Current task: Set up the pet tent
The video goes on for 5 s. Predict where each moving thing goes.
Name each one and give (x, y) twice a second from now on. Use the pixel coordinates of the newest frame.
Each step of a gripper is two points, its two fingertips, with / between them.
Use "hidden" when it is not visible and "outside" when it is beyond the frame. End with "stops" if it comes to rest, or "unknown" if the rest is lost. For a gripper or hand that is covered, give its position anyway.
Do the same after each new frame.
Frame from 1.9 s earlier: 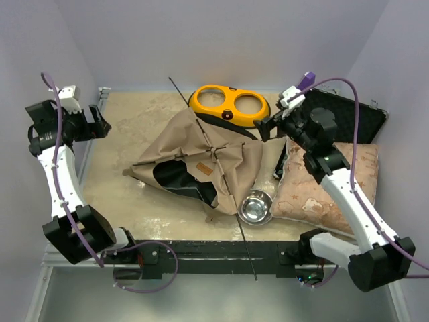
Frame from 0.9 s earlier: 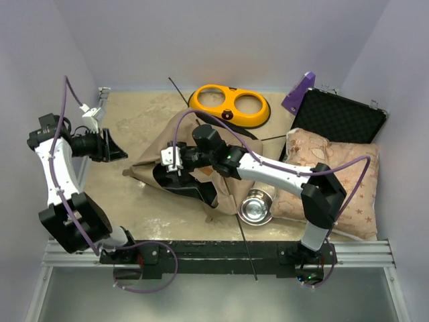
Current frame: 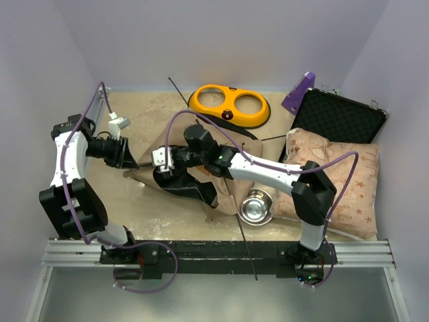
tan fabric pet tent with black poles: (200, 162) (200, 162) (199, 163) (199, 163) (199, 162) (198, 160) (198, 152) (198, 149) (198, 152) (200, 155) (202, 157)
robot's left gripper: (134, 165)/(139, 167) (140, 166)/(141, 167) (140, 165)/(140, 165) (139, 164)/(139, 164) (139, 162)/(139, 162) (138, 157)/(138, 157) (97, 127)/(110, 127) (132, 130)/(135, 127) (141, 132)/(143, 128) (136, 118)/(136, 118) (141, 128)/(141, 128)
robot's right gripper: (156, 171)/(154, 159) (148, 174)/(146, 165) (145, 174)/(144, 168) (139, 165)/(138, 158) (141, 164)/(140, 162) (142, 158)/(142, 157) (146, 127)/(146, 127) (153, 100)/(153, 99) (152, 105)/(153, 104) (152, 121)/(153, 120) (153, 134)/(154, 133)

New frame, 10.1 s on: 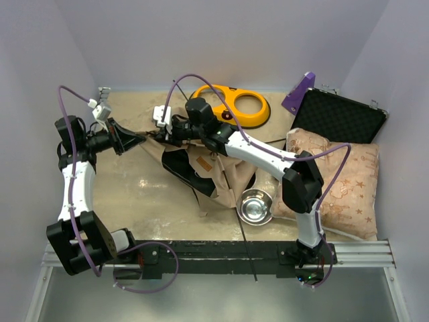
robot's left gripper: (145, 137)/(145, 137) (144, 136)/(144, 136) (145, 145)/(145, 145) (146, 146)/(146, 146) (140, 141)/(146, 149) (135, 139)/(140, 148) (141, 135)/(143, 140) (147, 136)/(148, 139) (149, 141)/(150, 143) stops
robot's right gripper: (156, 138)/(156, 137) (155, 138)/(155, 137) (153, 144)/(153, 144) (152, 146)/(152, 145) (152, 144)/(152, 143) (152, 143)/(152, 143) (152, 144)/(152, 143) (152, 144)/(152, 143) (153, 146)/(153, 145) (170, 146)/(170, 145) (171, 146)/(171, 146)

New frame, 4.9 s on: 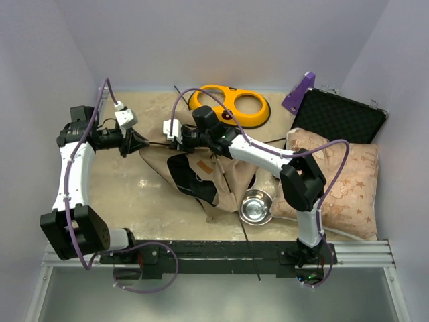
tan fabric pet tent with black poles: (200, 162) (198, 161) (196, 159) (195, 159) (193, 158) (191, 157) (186, 155) (181, 155) (174, 160) (168, 163) (168, 163)
robot's left gripper: (149, 142)/(150, 143) (143, 145)/(144, 146) (134, 148)/(135, 149) (133, 146)/(134, 148) (132, 146)/(132, 147) (131, 147)/(132, 148) (131, 148)/(132, 151) (143, 148)/(145, 154) (169, 150)/(170, 154) (176, 150)/(177, 154) (187, 149)/(189, 154)
robot's right gripper: (171, 146)/(171, 146) (173, 151)/(173, 142) (219, 127)/(225, 113) (268, 133)/(270, 120) (264, 141)/(263, 130) (265, 137)/(265, 136) (260, 134)/(260, 134) (254, 136)/(254, 136) (249, 138)/(249, 138) (240, 140)/(240, 139) (236, 142)/(236, 142)

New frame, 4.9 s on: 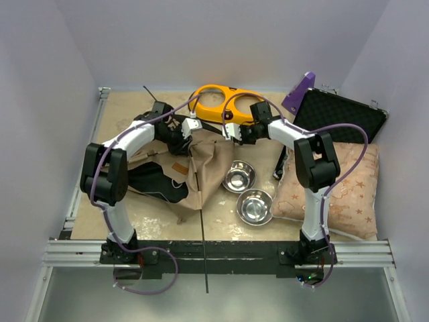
tan fabric pet tent with black poles: (168, 163) (168, 162) (168, 162) (168, 162) (168, 162) (167, 163) (166, 160) (169, 146) (192, 116) (221, 99) (234, 94)
robot's left gripper: (187, 149)/(189, 154) (183, 145)/(184, 153) (166, 137)/(169, 146) (179, 141)/(180, 149) (181, 145)/(183, 151) (180, 152)/(180, 152) (172, 154)/(172, 155) (165, 143)/(165, 143) (168, 104)/(168, 105) (199, 101)/(199, 101) (205, 93)/(212, 102)
robot's right gripper: (236, 142)/(236, 142) (237, 143)/(237, 140) (243, 135)/(246, 119) (232, 142)/(243, 131) (225, 148)/(238, 145) (225, 148)/(228, 148) (233, 146)/(233, 146) (234, 131)/(234, 131) (245, 56)/(245, 56) (246, 34)/(246, 34) (244, 21)/(244, 20)

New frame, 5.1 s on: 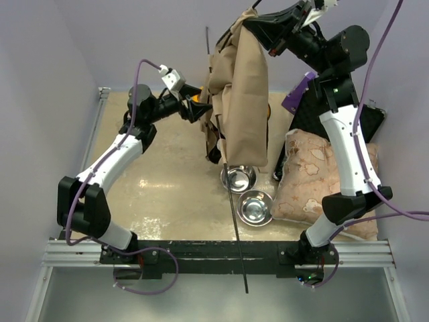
tan fabric pet tent with black poles: (236, 93) (228, 88) (238, 90) (257, 86) (247, 94) (217, 103) (202, 107) (194, 110) (190, 112) (187, 113) (186, 113)
robot's left gripper: (201, 91)/(211, 105) (181, 86)/(195, 105) (153, 78)/(172, 91) (172, 83)/(187, 96) outside/(174, 30) outside/(170, 20) outside/(167, 24) outside/(120, 64) outside/(134, 48) (111, 6)/(124, 49) (75, 6)/(75, 7)
robot's right gripper: (246, 18)/(246, 17) (256, 7)/(257, 7) (264, 13)/(265, 13) (269, 18)/(270, 18) (247, 30)/(247, 30) (201, 57)/(201, 57) (171, 80)/(172, 80) (164, 87)/(164, 87) (155, 96)/(155, 96) (147, 104)/(147, 103) (140, 108)/(140, 107)

